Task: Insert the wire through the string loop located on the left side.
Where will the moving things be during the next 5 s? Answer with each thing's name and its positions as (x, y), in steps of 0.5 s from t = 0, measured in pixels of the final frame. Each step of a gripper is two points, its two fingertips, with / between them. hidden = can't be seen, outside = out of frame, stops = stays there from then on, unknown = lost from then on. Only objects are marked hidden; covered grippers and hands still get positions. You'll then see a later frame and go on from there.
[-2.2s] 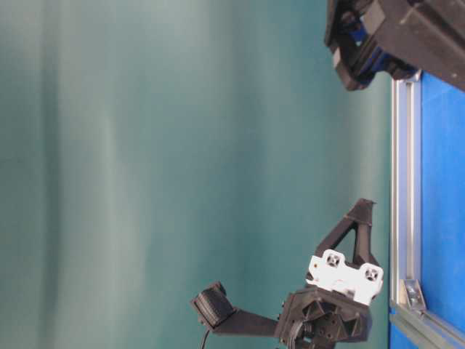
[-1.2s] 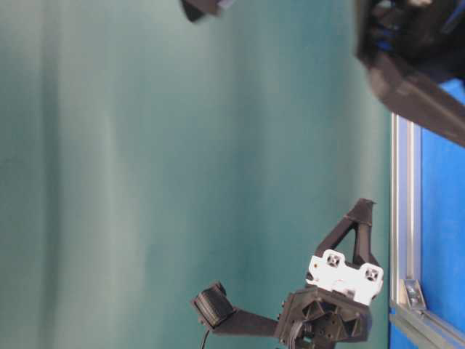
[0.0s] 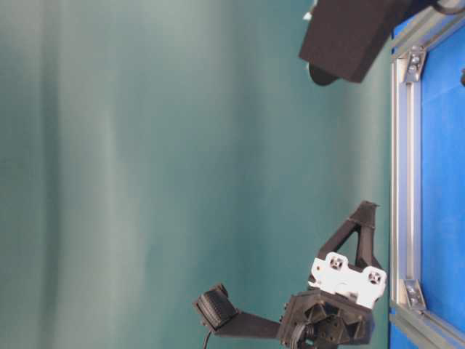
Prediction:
black USB wire: hidden hidden hidden hidden hidden hidden hidden (453, 207) (457, 249) (460, 292) (460, 302)
right gripper: outside outside outside outside outside outside outside (461, 170)/(455, 169) (463, 210)/(460, 207) (464, 251)/(464, 248) (464, 263)/(464, 259)

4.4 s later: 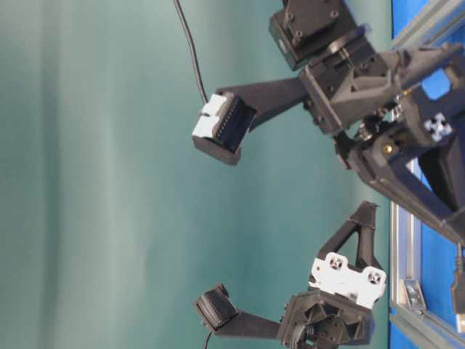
black USB wire: (460, 289) (460, 300) (460, 307) (460, 307) (460, 308) (461, 314) hidden hidden hidden hidden hidden
right gripper: (464, 249)/(464, 246) (464, 260)/(464, 257) (464, 268)/(464, 264) (464, 268)/(464, 264) (464, 269)/(464, 265) (464, 284)/(464, 280) (464, 324)/(464, 323) (464, 348)/(464, 348) stops

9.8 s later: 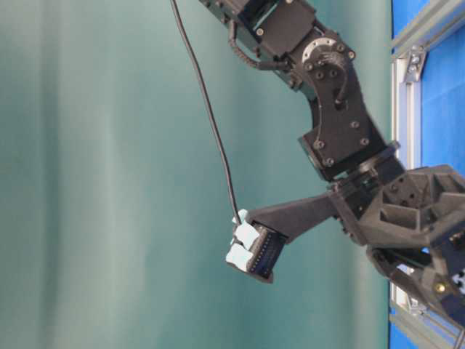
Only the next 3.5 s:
right gripper: (464, 348)/(464, 348) (464, 348)/(464, 348) (464, 348)/(464, 348) (459, 348)/(448, 347) (449, 348)/(419, 343) (349, 348)/(342, 343) (335, 348)/(331, 348) (335, 348)/(331, 348)

